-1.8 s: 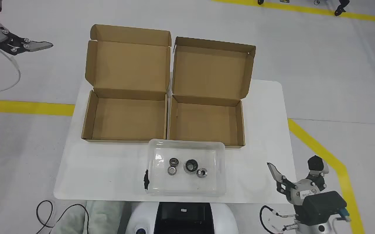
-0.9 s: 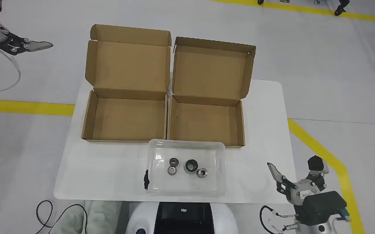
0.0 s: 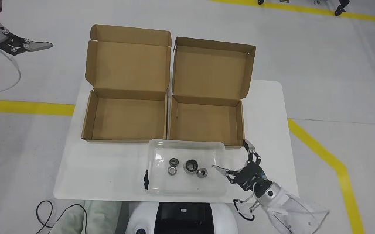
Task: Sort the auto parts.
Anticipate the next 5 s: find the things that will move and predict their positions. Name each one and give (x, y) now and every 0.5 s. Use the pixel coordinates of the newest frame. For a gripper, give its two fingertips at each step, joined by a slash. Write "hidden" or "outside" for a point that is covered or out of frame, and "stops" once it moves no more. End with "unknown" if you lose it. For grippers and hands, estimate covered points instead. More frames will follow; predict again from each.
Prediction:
large cylindrical needle bearing: (190, 166) (190, 166) (190, 166) (190, 166) (190, 166) (190, 166) (190, 166) (190, 166) (189, 165) (186, 163) (182, 154)
robot's right gripper: (213, 168)/(244, 138) (207, 168)/(236, 137) (204, 168)/(233, 137) (186, 180)/(201, 141) (184, 180)/(192, 149) (187, 185)/(195, 153) (188, 182)/(195, 154) (187, 180)/(194, 154) (187, 173)/(190, 161) (184, 170)/(188, 159) (178, 161)/(182, 149)

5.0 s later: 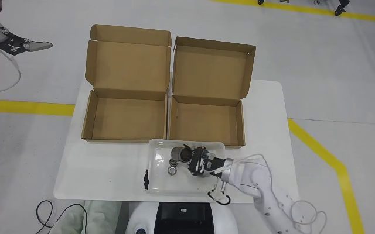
large cylindrical needle bearing: (182, 154) (178, 137) (178, 129) (179, 110) (181, 108) (183, 108) (186, 117) (189, 122) stops
robot's right gripper: (178, 161)/(182, 149) (173, 146)/(178, 132) (172, 139)/(179, 122) (174, 123)/(183, 103) (178, 120)/(188, 96) (178, 120)/(187, 101) (180, 125)/(187, 112) (183, 127)/(190, 117) stops

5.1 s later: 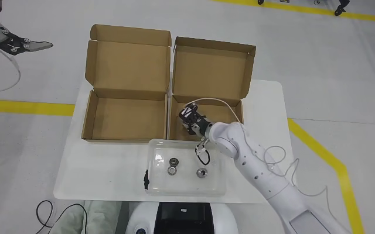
silver metal sleeve: (202, 173) (202, 173) (202, 173) (202, 173) hidden hidden hidden hidden hidden (187, 152) (186, 130)
robot's right gripper: (183, 124)/(190, 117) (179, 125)/(190, 115) (177, 123)/(190, 109) (176, 147)/(183, 129) (182, 177)/(186, 158) (192, 180)/(196, 162) (196, 182)/(201, 165) (198, 182)/(202, 167) (196, 172)/(197, 168) (181, 158)/(183, 153) (174, 124)/(176, 118)

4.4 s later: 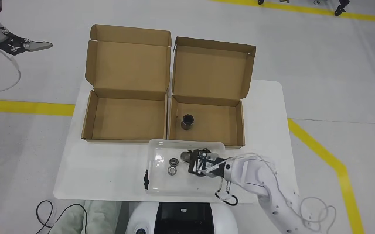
silver metal sleeve: (187, 157) (187, 135) (186, 113) (185, 91) (185, 99) (183, 107) (188, 107) (197, 109) (203, 117) (205, 122) (204, 123)
robot's right gripper: (185, 161)/(187, 156) (173, 131)/(175, 126) (174, 107)/(177, 100) (180, 97)/(184, 89) (181, 108)/(185, 99) (174, 118)/(177, 110) (184, 111)/(187, 105) (193, 110)/(196, 106) (201, 120)/(204, 117) (200, 125)/(202, 122) (198, 126)/(201, 123)

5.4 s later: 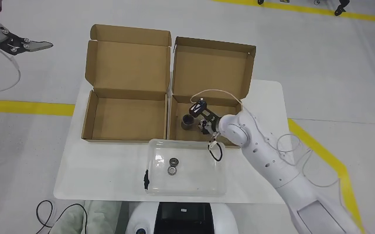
robot's right gripper: (199, 126)/(202, 123) (196, 126)/(206, 116) (186, 129)/(195, 116) (169, 148)/(174, 136) (169, 148)/(174, 136) (169, 148)/(174, 136) (167, 166)/(173, 150) (174, 170)/(180, 157) (171, 171)/(176, 159) (169, 169)/(173, 158) (172, 163)/(174, 159)

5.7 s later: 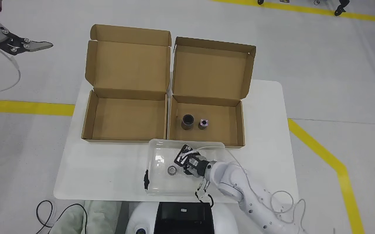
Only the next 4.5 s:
small dark roller bearing: hidden hidden hidden hidden hidden hidden (174, 159) (166, 153) (154, 134) (158, 108)
robot's right gripper: (178, 160)/(180, 156) (175, 166)/(181, 155) (177, 182)/(191, 153) (179, 173)/(186, 158) (179, 171)/(185, 156) (178, 162)/(180, 157) (171, 165)/(174, 158) (163, 160)/(166, 152) (152, 143)/(155, 133) (155, 120)/(159, 107)

